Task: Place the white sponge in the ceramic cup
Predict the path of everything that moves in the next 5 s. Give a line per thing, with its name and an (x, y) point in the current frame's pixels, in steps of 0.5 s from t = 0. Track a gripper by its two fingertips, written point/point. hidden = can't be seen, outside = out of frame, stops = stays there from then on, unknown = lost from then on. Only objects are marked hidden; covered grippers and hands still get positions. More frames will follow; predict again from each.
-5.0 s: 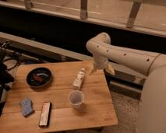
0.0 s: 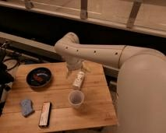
robot's right gripper: (68, 78)/(88, 72) (65, 80)/(85, 73) (63, 81)/(83, 73) (61, 82)/(80, 74) (58, 84)/(77, 74) (55, 85)/(73, 75) (50, 87)/(69, 76) (45, 90)/(63, 77) (38, 92)/(57, 78) (34, 96)/(53, 81) (33, 98)/(52, 82)

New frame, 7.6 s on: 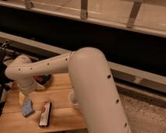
robot's right gripper: (23, 106)/(41, 90) (21, 108)/(39, 91) (22, 109)/(40, 92) (21, 109)/(38, 92) (19, 110)/(36, 94) (19, 112)/(36, 95) (19, 113)/(36, 96) (18, 114)/(35, 97) (18, 115)/(35, 98) (17, 116)/(34, 99) (15, 118)/(32, 101)

